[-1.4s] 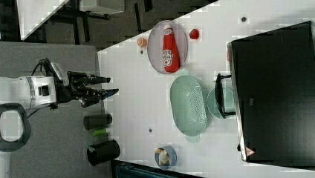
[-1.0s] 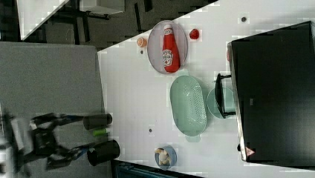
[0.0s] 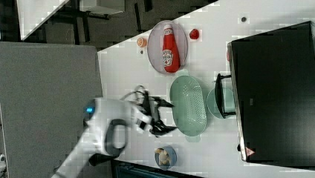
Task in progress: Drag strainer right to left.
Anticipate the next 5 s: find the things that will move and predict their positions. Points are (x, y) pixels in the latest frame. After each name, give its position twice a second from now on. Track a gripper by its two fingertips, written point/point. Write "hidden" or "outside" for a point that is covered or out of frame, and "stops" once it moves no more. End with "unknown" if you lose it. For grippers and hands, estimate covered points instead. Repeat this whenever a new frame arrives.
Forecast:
green oval strainer: (188, 106) (186, 106) (184, 106) (181, 106) (170, 106) (155, 106) (149, 107) (142, 108) (134, 108) (130, 110) (130, 110)
black robot gripper: (174, 106)/(177, 127) (176, 103)/(178, 124) (177, 101)/(180, 121) (178, 99)/(179, 118) (167, 99)/(169, 117) (155, 97)/(158, 115) (148, 100)/(150, 117) (142, 103)/(142, 119) (134, 103)/(135, 119) (131, 105)/(132, 121) (123, 103)/(125, 118)

